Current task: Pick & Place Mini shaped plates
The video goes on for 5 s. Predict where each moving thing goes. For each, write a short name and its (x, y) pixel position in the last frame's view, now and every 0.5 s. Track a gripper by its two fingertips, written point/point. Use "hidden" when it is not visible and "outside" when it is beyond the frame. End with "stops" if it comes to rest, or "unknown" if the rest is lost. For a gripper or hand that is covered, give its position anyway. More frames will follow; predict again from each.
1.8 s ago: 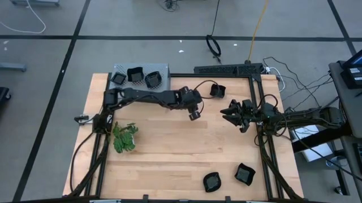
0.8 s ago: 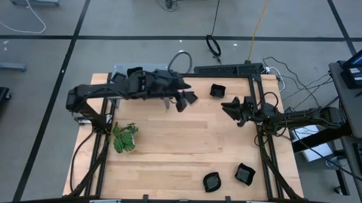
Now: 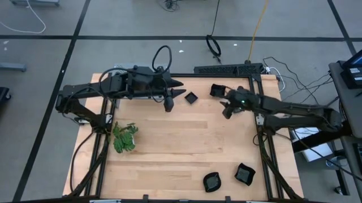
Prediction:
black wavy square plate: (218, 91) (218, 91) (218, 91) (210, 98) (197, 109) (184, 121) (178, 125) (178, 125) (178, 125) hidden hidden
robot's left gripper: (184, 84)/(186, 90) (184, 84)/(186, 90) (184, 84)/(186, 90) (184, 84)/(186, 90) (184, 84)/(186, 89) (185, 93)/(187, 98) (180, 105)/(182, 110) (168, 111)/(169, 117) (175, 118)/(176, 127) (178, 128)/(178, 135) (179, 127)/(180, 132)
robot's right gripper: (219, 101)/(222, 97) (211, 97)/(215, 91) (213, 99)/(216, 94) (209, 105)/(209, 105) (197, 121)/(197, 121) (181, 133)/(181, 133) (176, 132)/(176, 129) (193, 121)/(193, 115) (219, 105)/(222, 99) (228, 107)/(230, 103) (224, 111)/(226, 107)

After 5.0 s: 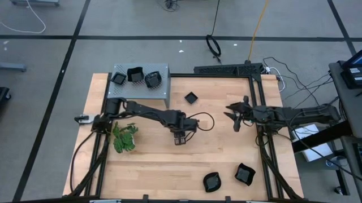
black wavy square plate: hidden hidden hidden (160, 92) hidden (135, 72) (135, 73) (135, 74) hidden hidden (135, 74)
robot's left gripper: (179, 127)/(180, 132) (180, 132)/(180, 133) (181, 127)/(181, 127) (159, 87)/(159, 88) (137, 75)/(137, 75) (140, 73)/(141, 73) (138, 75)/(138, 75) (136, 70)/(137, 75) (144, 69)/(146, 76) (173, 85)/(176, 91) (184, 101)/(185, 108)

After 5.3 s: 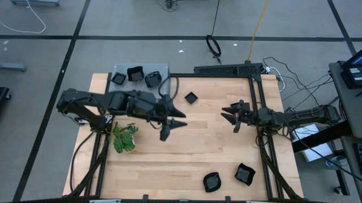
black leaf-shaped plate: (212, 182) (212, 182) (212, 182) (212, 182) (212, 182) (212, 182) (209, 178) (195, 155) (180, 133) (179, 125) (179, 125)
robot's left gripper: (187, 116)/(188, 123) (191, 122)/(193, 129) (193, 121)/(194, 128) (195, 116)/(197, 123) (194, 120)/(195, 127) (189, 138)/(189, 145) (187, 144)/(186, 152) (187, 144)/(187, 151) (190, 139)/(190, 146) (189, 139)/(189, 146) (180, 135)/(179, 143)
robot's right gripper: (222, 112)/(223, 108) (224, 109)/(224, 106) (219, 129)/(218, 125) (214, 148)/(212, 143) (208, 167)/(205, 161) (210, 179)/(207, 173) (210, 178)/(209, 176) (199, 163)/(199, 163) (183, 129)/(183, 129) (180, 121)/(181, 118) (200, 121)/(201, 116)

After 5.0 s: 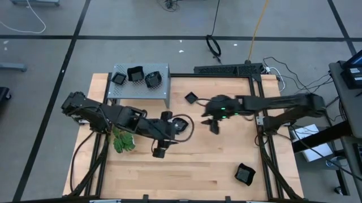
black leaf-shaped plate: (179, 125) (179, 125) (179, 125) hidden hidden hidden hidden hidden (153, 77) stops
robot's left gripper: (180, 135)/(179, 143) (178, 132)/(176, 138) (178, 130)/(177, 135) (177, 126)/(176, 132) (176, 126)/(175, 130) (179, 132)/(179, 132) (183, 106)/(184, 106) (161, 74)/(161, 74) (154, 77)/(155, 77) (155, 78)/(156, 79) (157, 81)/(157, 81)
robot's right gripper: (200, 121)/(201, 116) (225, 118)/(225, 112) (229, 120)/(229, 116) (225, 123)/(225, 118) (223, 124)/(223, 120) stops

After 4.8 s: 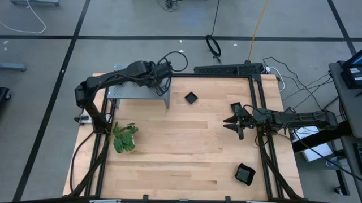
robot's left gripper: (156, 79)/(156, 79) (157, 81)/(157, 82) (153, 78)/(155, 82) (154, 77)/(159, 82) (182, 86)/(186, 91) (189, 95)/(192, 101) (191, 101)/(194, 107) (191, 101)/(194, 107) (191, 101)/(194, 107) (191, 104)/(194, 110) (191, 105)/(194, 111)
robot's right gripper: (223, 124)/(223, 121) (223, 124)/(223, 121) (223, 124)/(223, 121) (223, 124)/(223, 121) (223, 124)/(223, 121) (223, 121)/(223, 118) (219, 119)/(219, 116) (221, 113)/(224, 110) (229, 106)/(233, 104) (229, 107)/(233, 105) (230, 108)/(231, 107)

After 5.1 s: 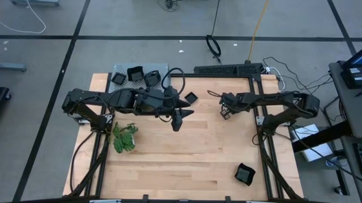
small black square plate: (236, 108) (209, 118) (187, 127) (172, 134) (169, 137) stops
robot's left gripper: (191, 105)/(194, 111) (191, 105)/(194, 111) (191, 105)/(194, 111) (191, 105)/(194, 111) (186, 118)/(188, 124) (171, 130)/(171, 137) (166, 136)/(165, 142) (167, 139)/(165, 145) (163, 136)/(161, 142) (170, 137)/(168, 143) (171, 141)/(170, 147)
robot's right gripper: (230, 107)/(231, 107) (206, 114)/(206, 114) (182, 132)/(182, 132) (169, 134)/(169, 132) (179, 132)/(179, 126) (208, 112)/(209, 107) (224, 112)/(225, 107) (222, 116)/(223, 111) stops

